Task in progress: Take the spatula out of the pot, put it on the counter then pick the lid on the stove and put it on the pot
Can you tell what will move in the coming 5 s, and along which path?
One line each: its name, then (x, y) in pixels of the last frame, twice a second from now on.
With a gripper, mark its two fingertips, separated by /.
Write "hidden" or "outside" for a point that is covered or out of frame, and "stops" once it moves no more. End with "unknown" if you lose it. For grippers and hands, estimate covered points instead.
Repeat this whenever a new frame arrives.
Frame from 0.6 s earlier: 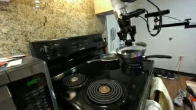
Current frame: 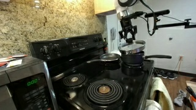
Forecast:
glass lid with black knob: (132, 47) (133, 47) (135, 46) (135, 46) (134, 46) (134, 46) (133, 48) (132, 49) (132, 50) (133, 50) (135, 50)
gripper: (134, 40)/(128, 42) (138, 39)/(132, 41) (138, 40)/(131, 42) (136, 41)/(129, 42) (137, 41)/(130, 43) (137, 40)/(130, 41) (136, 43)/(130, 43) (135, 45)/(129, 45) (135, 45)/(129, 45) (136, 45)/(129, 45) (138, 46)/(131, 45)

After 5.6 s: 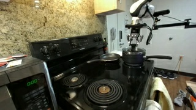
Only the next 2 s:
gripper: (136, 47)/(130, 46) (137, 48)/(131, 47) (138, 45)/(129, 44) (138, 37)/(128, 36) (140, 37)/(129, 37)

